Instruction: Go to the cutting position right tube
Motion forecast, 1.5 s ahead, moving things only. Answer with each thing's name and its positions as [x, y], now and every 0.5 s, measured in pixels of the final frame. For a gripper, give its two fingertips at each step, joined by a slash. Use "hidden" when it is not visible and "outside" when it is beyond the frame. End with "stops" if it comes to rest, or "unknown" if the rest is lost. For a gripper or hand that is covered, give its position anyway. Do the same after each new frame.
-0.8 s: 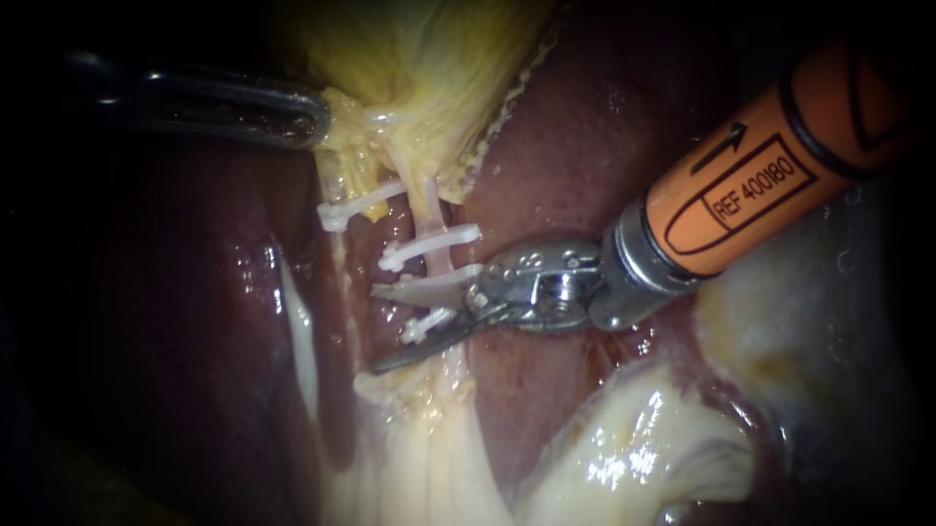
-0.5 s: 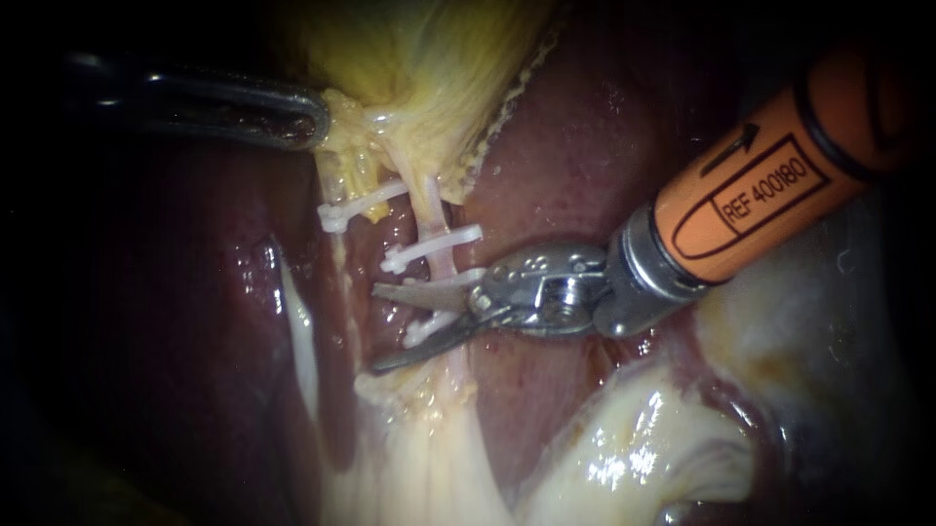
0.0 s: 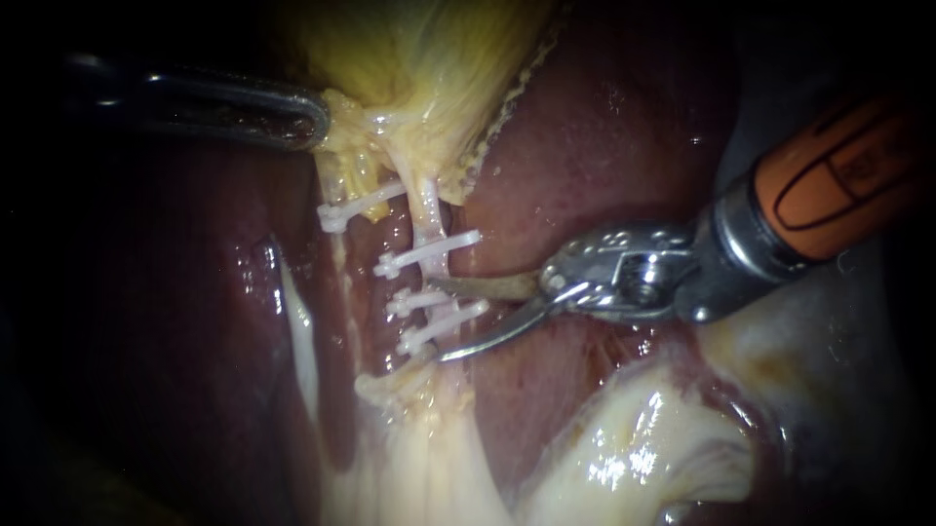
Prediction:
right gripper: [426, 281]/[437, 358] [414, 277]/[406, 344] [402, 274]/[376, 331] [392, 272]/[351, 320]

